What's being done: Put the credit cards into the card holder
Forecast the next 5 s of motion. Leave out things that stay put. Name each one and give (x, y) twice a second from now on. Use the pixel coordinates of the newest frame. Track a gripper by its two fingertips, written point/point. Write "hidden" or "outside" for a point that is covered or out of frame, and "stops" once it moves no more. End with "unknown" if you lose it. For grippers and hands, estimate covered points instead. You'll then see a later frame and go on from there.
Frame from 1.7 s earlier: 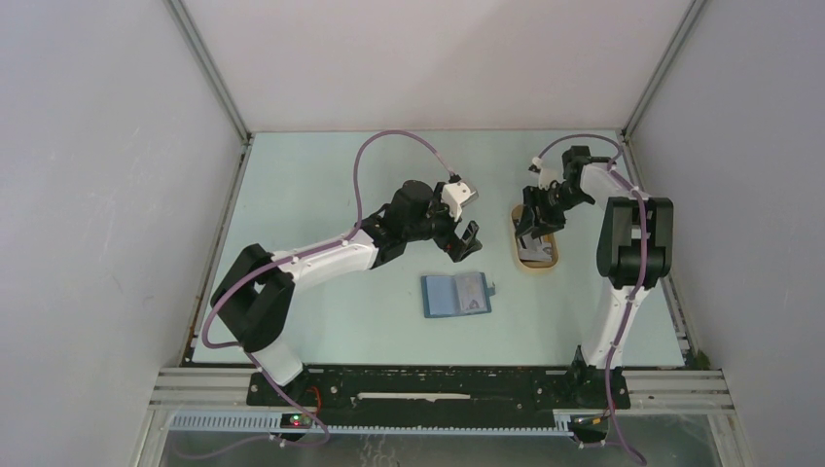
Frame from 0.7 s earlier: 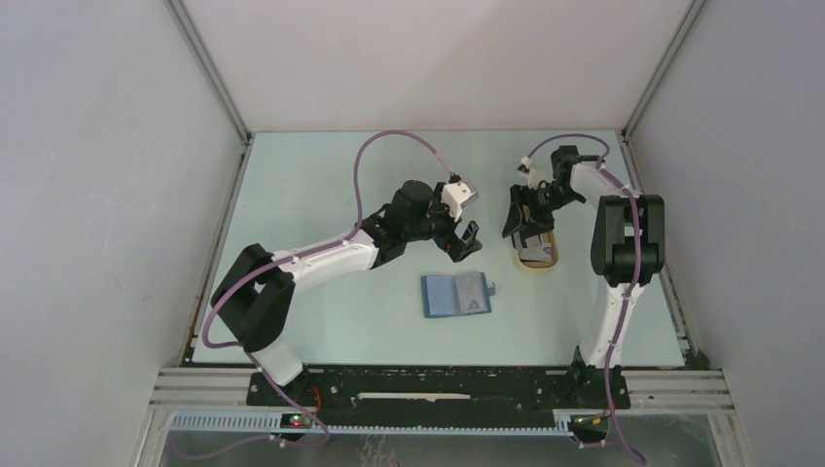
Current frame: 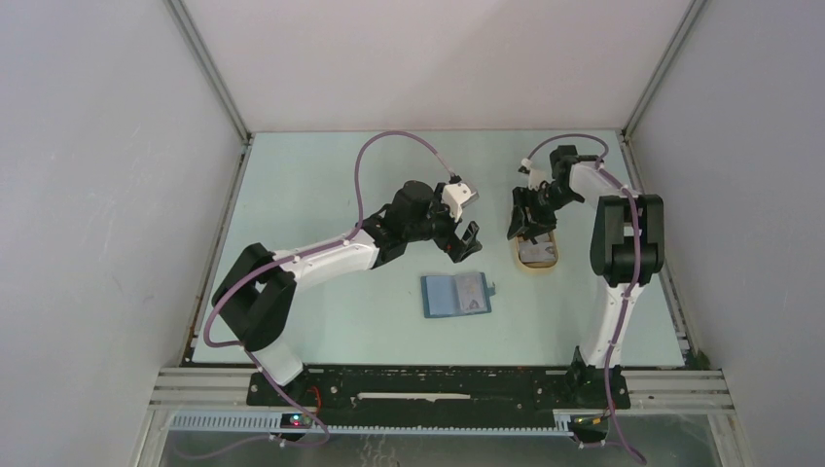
robot's right gripper: (510, 237)/(524, 238) (520, 235)/(526, 236) (522, 235)/(527, 236) (526, 236)/(526, 236) (528, 233)/(528, 233) (523, 236)/(527, 238) (526, 237)/(526, 237) (536, 232)/(536, 232) (531, 231)/(531, 231) (518, 232)/(521, 234) (522, 229)/(522, 229)

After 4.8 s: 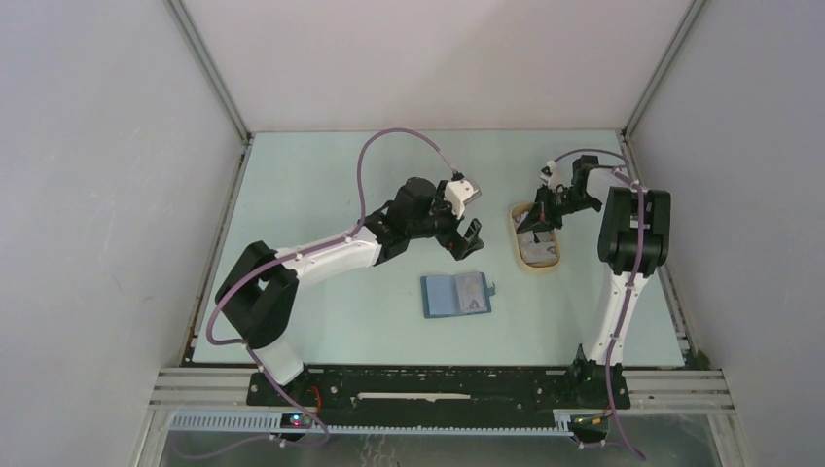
robot's right gripper: (519, 231)/(519, 231) (527, 225)/(528, 226) (524, 223)/(525, 225) (525, 222)/(527, 224) (529, 221)/(531, 223) (526, 222)/(528, 225) (527, 223)/(529, 225) (530, 212)/(532, 211) (522, 227)/(522, 227) (531, 232)/(532, 232) (529, 240)/(534, 236)

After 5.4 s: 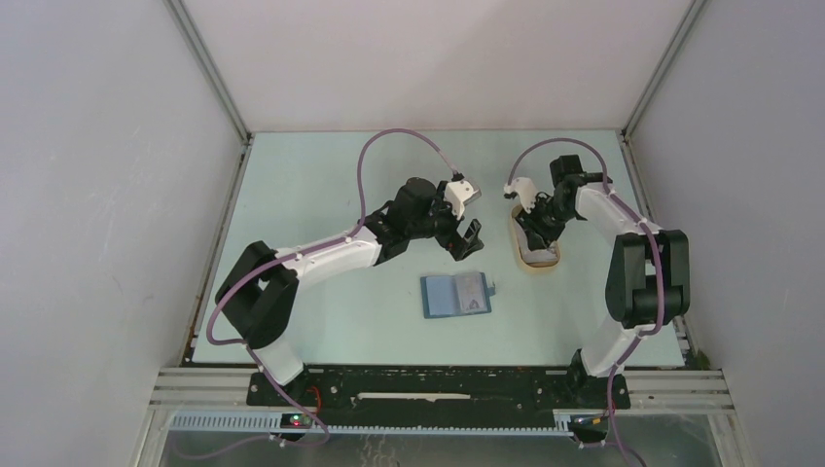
silver credit card: (528, 233) (529, 232) (530, 231) (525, 239) (520, 249) (518, 248) (517, 243) stops
robot's left gripper: (463, 219)/(482, 245) (462, 218)/(481, 244) (462, 214)/(482, 240) (462, 212)/(482, 238) (460, 210)/(481, 236) (459, 208)/(480, 234) (454, 209)/(475, 235) stops
robot's right gripper: (530, 248)/(535, 240) (534, 255)/(538, 249) (549, 228)/(560, 224) (549, 229)/(549, 229) (533, 234)/(533, 234) (525, 219)/(525, 218) (520, 224)/(530, 196) (523, 246)/(550, 246) (531, 236)/(559, 245) stops

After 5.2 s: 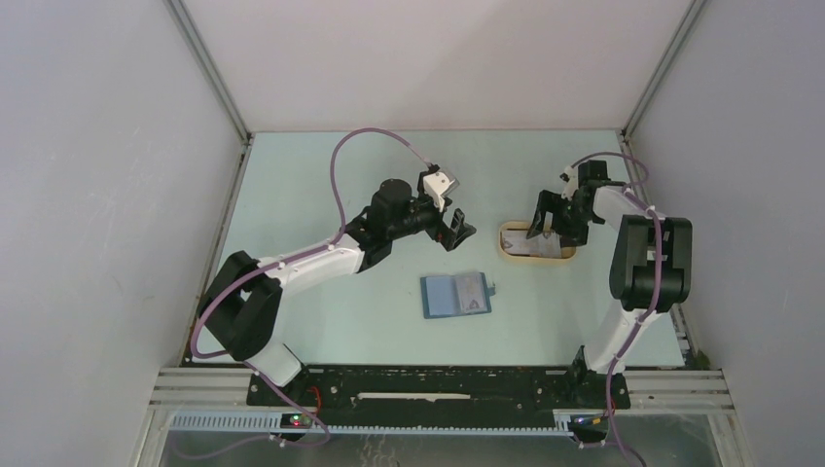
robot's right gripper: (528, 237)/(555, 245) (524, 233)/(543, 243) (524, 232)/(537, 243) (530, 230)/(538, 240) (531, 230)/(536, 238) (523, 233)/(530, 241) (517, 238)/(526, 246) (525, 236)/(533, 245) (535, 234)/(541, 243) stops

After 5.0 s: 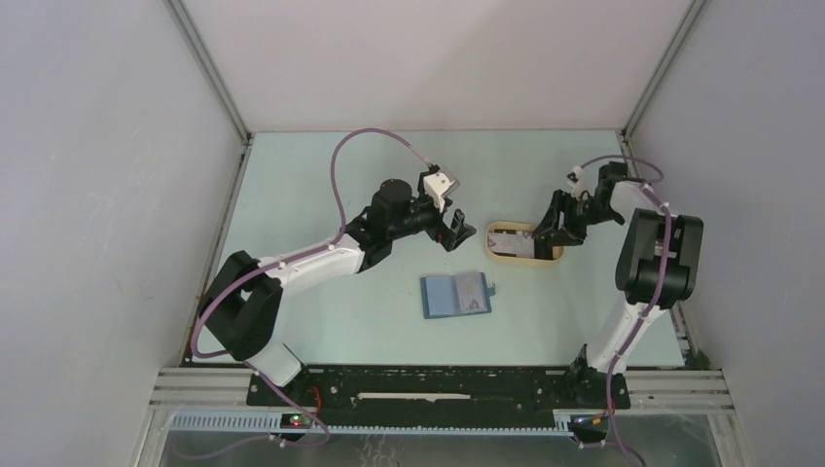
black credit card: (543, 245) (543, 245) (543, 245) (546, 245) (546, 245) (547, 245) (555, 243) (559, 237) (555, 219) (506, 233) (482, 242)
robot's left gripper: (453, 204)/(474, 229) (453, 204)/(474, 229) (453, 204)/(474, 229) (453, 204)/(474, 229) (453, 204)/(474, 229) (453, 204)/(474, 229) (453, 204)/(474, 229) (453, 204)/(474, 229) (448, 206)/(469, 231) (438, 238)/(453, 255) (450, 242)/(454, 247)
robot's right gripper: (533, 236)/(546, 244) (532, 241)/(554, 244) (531, 245)/(550, 247) (539, 243)/(552, 247) (533, 245)/(552, 249) (539, 246)/(552, 247) (551, 242)/(555, 243) (562, 241)/(562, 241) (560, 216)/(560, 216) (510, 229)/(510, 229) (485, 239)/(485, 239)

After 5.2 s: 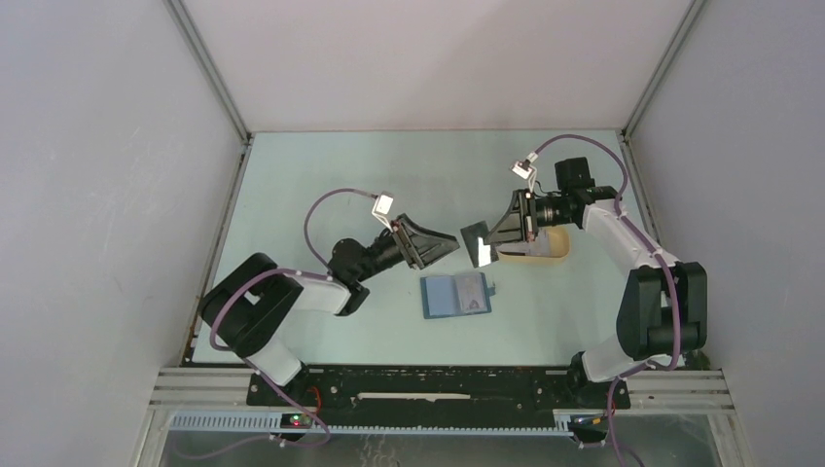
black credit card: (478, 244) (476, 249) (465, 257) (439, 274) (441, 280) (444, 284) (445, 285) (446, 288) (449, 291) stops
robot's left gripper: (456, 238)/(458, 242) (464, 238)/(465, 240) (454, 248)/(454, 248) (430, 263)/(430, 263) (431, 274)/(431, 274) (438, 273)/(438, 273) (438, 275)/(438, 275) (438, 278)/(438, 278) (440, 281)/(440, 281) stops
robot's right gripper: (483, 241)/(483, 241) (479, 245)/(479, 245) (480, 250)/(481, 247) (488, 299)/(487, 290) (478, 302)/(477, 300) stops

